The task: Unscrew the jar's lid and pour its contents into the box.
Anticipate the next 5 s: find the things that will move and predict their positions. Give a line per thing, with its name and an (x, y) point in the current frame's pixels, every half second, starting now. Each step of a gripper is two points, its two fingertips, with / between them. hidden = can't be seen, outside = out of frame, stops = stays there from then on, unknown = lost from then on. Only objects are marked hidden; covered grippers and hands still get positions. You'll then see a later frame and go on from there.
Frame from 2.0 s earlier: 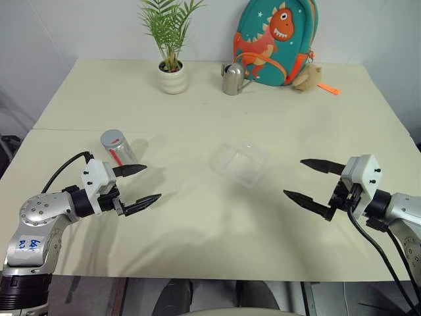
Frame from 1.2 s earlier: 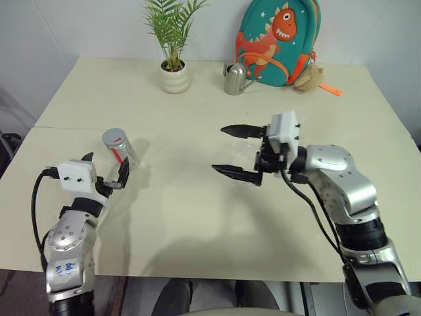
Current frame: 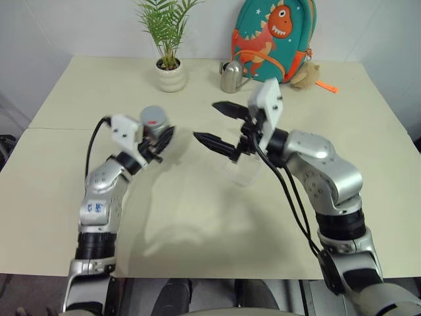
silver metal jar: (157, 129) (190, 145) (191, 148) (194, 151) (201, 159) (196, 154) (194, 150) (194, 149) stops
grey jar lid with red arrow: (153, 117) (187, 126) (187, 129) (191, 133) (198, 140) (193, 135) (190, 131) (190, 129) stops
left gripper: (145, 122)/(175, 126) (196, 134)/(207, 144) (197, 136)/(208, 147) (201, 140)/(212, 154) (211, 149)/(219, 168) (207, 142)/(214, 161) (204, 138)/(211, 156) (204, 136)/(212, 153) stops
right gripper: (212, 104)/(193, 133) (194, 117)/(172, 142) (189, 111)/(171, 133) (185, 117)/(176, 138) (185, 124)/(187, 153) (179, 113)/(174, 147) (180, 104)/(170, 139) (190, 105)/(184, 140) (185, 107)/(176, 139) (179, 108)/(167, 137) (180, 107)/(168, 136)

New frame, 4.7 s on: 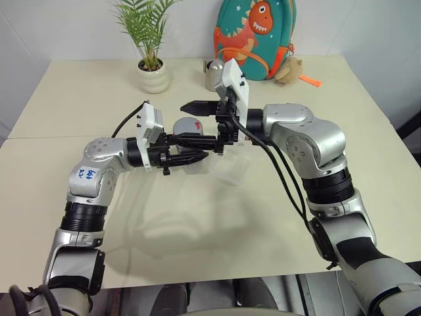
silver metal jar: (191, 149) (190, 149) (188, 149) (188, 148) (188, 148) (188, 148) (188, 148) (188, 148) (187, 148) (187, 145) (201, 138)
grey jar lid with red arrow: (188, 129) (187, 129) (185, 128) (185, 128) (185, 128) (185, 129) (185, 129) (200, 117) (261, 125) (317, 176) (313, 180)
left gripper: (201, 137)/(209, 154) (200, 137)/(208, 154) (199, 136)/(207, 154) (199, 136)/(207, 153) (199, 135)/(207, 152) (199, 136)/(207, 154) (199, 136)/(207, 154) (199, 137)/(207, 155) (197, 138)/(205, 155) (197, 134)/(206, 151) (209, 129)/(218, 146)
right gripper: (180, 109)/(167, 137) (180, 106)/(168, 136) (180, 103)/(169, 135) (178, 105)/(167, 135) (187, 106)/(177, 136) (190, 105)/(182, 135) (181, 110)/(175, 136) (189, 104)/(182, 124) (257, 114)/(244, 124) (323, 157)/(302, 162) (306, 138)/(285, 155)

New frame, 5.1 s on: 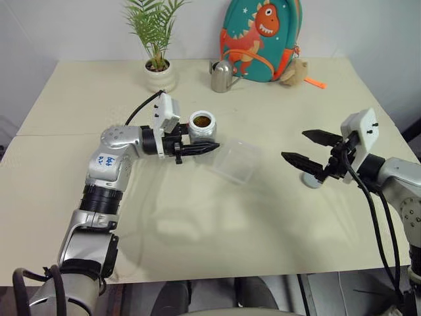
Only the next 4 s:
silver metal jar: (204, 136) (226, 103) (235, 106) (233, 108) (189, 100) (117, 112) (89, 138) (79, 145) (81, 147)
left gripper: (212, 128)/(220, 145) (237, 87)/(238, 106) (244, 94)/(250, 104) (239, 100)/(250, 101) (187, 93)/(204, 94) (104, 107)/(131, 109) (73, 131)/(108, 131) (53, 155)/(92, 156) (74, 154)/(105, 171)
right gripper: (301, 132)/(281, 153) (301, 148)/(280, 168) (300, 151)/(278, 168) (298, 151)/(275, 167) (295, 152)/(274, 171) (283, 144)/(266, 171) (267, 135)/(252, 167) (266, 141)/(252, 172) (272, 147)/(260, 178)

